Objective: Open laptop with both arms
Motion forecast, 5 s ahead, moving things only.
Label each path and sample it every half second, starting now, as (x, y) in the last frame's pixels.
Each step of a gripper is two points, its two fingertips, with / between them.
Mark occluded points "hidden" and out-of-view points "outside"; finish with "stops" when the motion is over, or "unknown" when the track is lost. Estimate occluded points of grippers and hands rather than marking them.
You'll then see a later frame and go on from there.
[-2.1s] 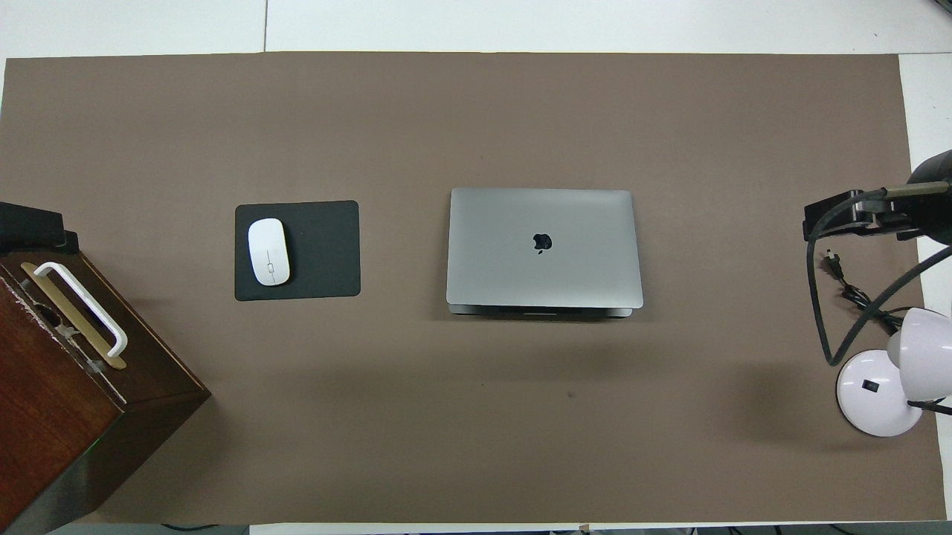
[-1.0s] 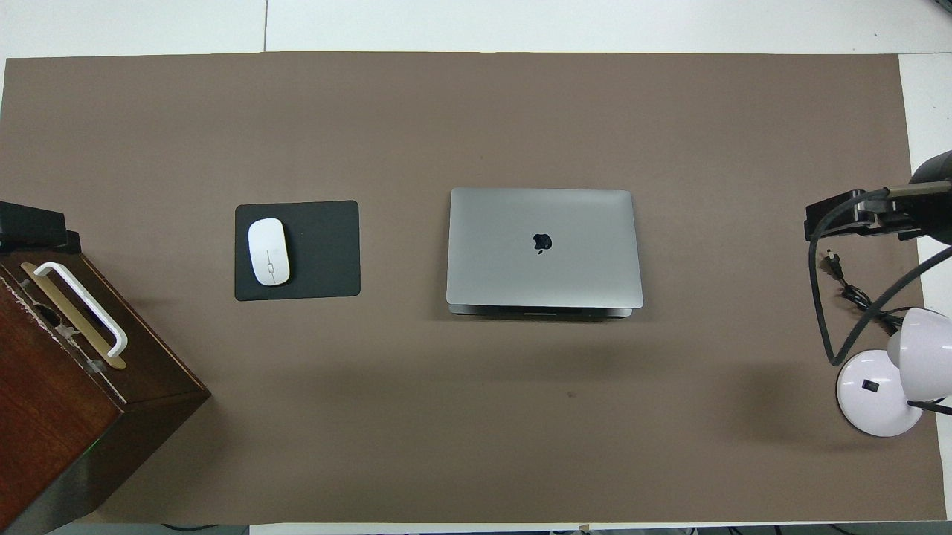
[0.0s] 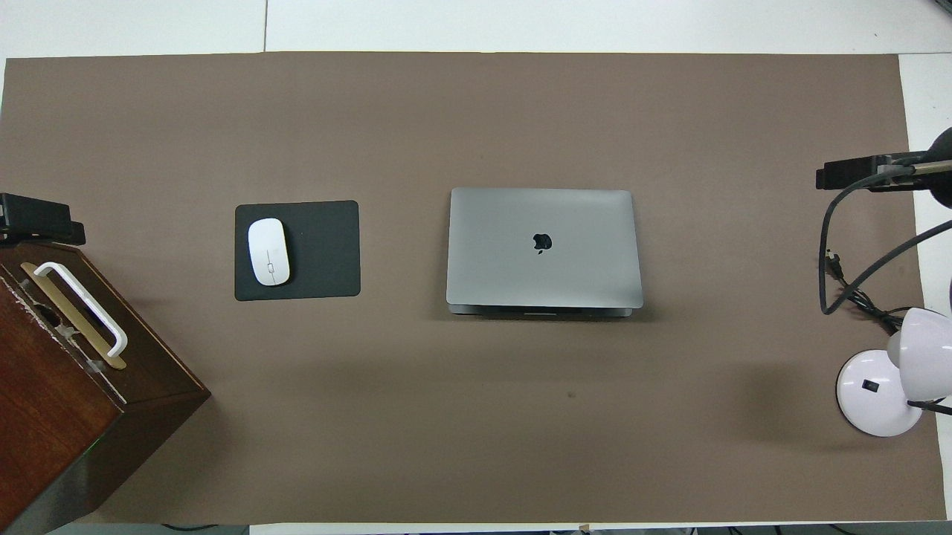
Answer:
robot's left gripper: (73, 233)/outside (45, 238)/(32, 242) (63, 215)/(62, 215) (188, 222)/(187, 222) (275, 244)/(274, 243) (338, 278)/(338, 278) (393, 300)/(393, 299) (425, 322)/(425, 321) (438, 327)/(438, 326) (448, 307)/(448, 306) (443, 296)/(443, 295)
robot's right gripper: (901, 175)/(823, 177) (811, 195)/(757, 182) (733, 233)/(698, 201) (682, 290)/(658, 247) (682, 323)/(658, 284) (661, 332)/(636, 295) (638, 332)/(614, 296) (622, 335)/(596, 300) (614, 328)/(588, 294) stops

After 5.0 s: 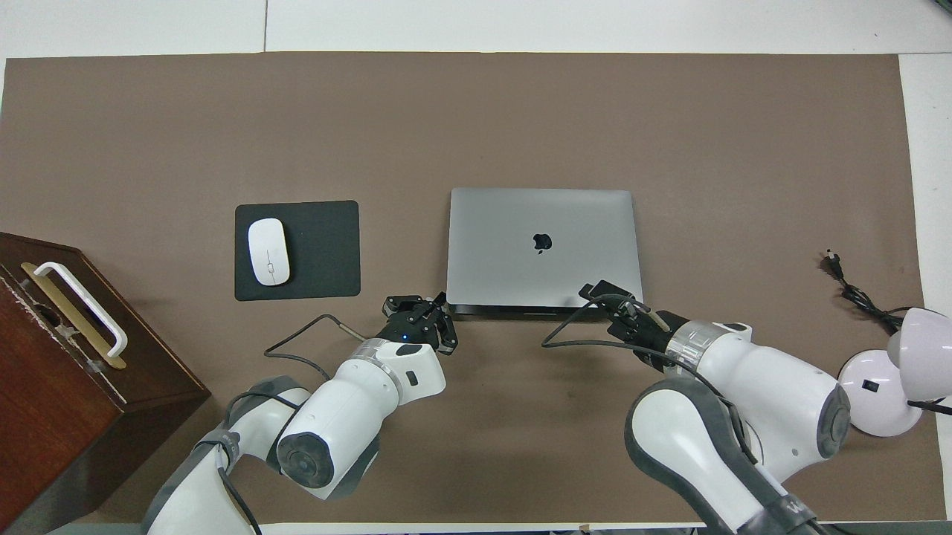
robot's right gripper: (610, 325)/(584, 291) (613, 314)/(588, 279) (611, 309)/(593, 268) (610, 308)/(593, 267) (607, 304)/(590, 262) (600, 290)/(584, 248) (590, 272)/(574, 228) (583, 256)/(568, 211) (578, 234)/(564, 187) (574, 218)/(560, 170) (563, 190)/(550, 140)

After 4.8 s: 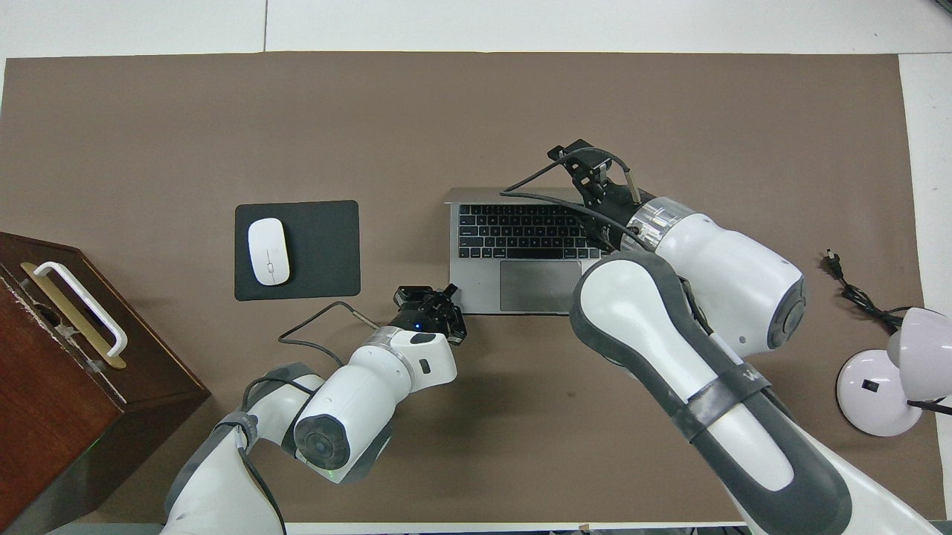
silver laptop: (546, 250) (546, 241) (546, 232) stops
robot's left gripper: (453, 287)/(452, 287) (453, 287)/(452, 287) (453, 287)/(452, 287) (453, 287)/(452, 287) (453, 287)/(452, 287) (453, 287)/(452, 287) (456, 276)/(455, 276) (438, 249)/(438, 249) (377, 222)/(376, 221) (274, 219)/(216, 207) (139, 226)/(59, 226)
robot's right gripper: (567, 202)/(554, 153) (562, 177)/(549, 126) (567, 159)/(557, 106) (575, 148)/(565, 93) (570, 141)/(561, 86) (554, 121)/(555, 49) (580, 43)/outside (739, 72)/(702, 40) (845, 97)/(780, 94) (887, 134)/(802, 133) (893, 197)/(805, 198)

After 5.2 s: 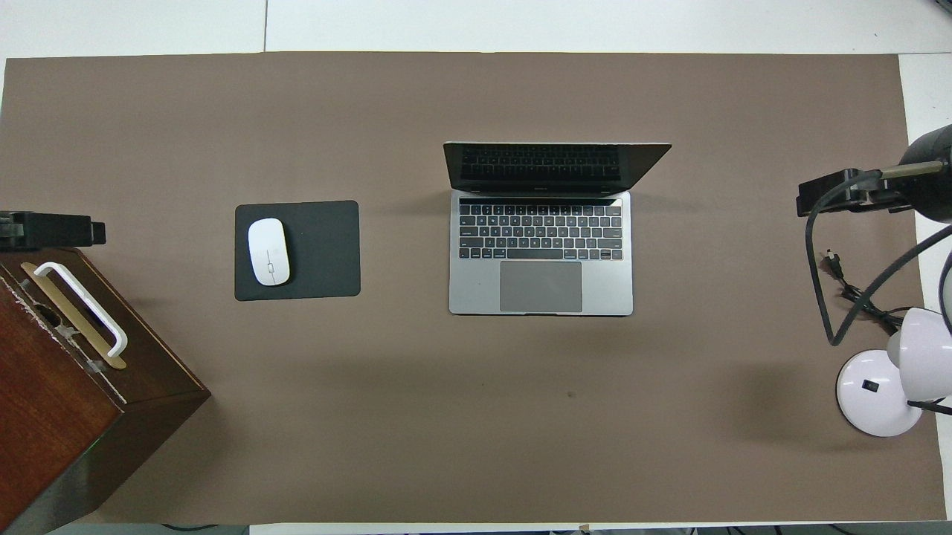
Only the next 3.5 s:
robot's right gripper: (890, 202)/(805, 205) (918, 204)/(832, 203) (915, 204)/(829, 204) (913, 198)/(828, 204) (910, 206)/(826, 211) (920, 233)/(835, 237) stops

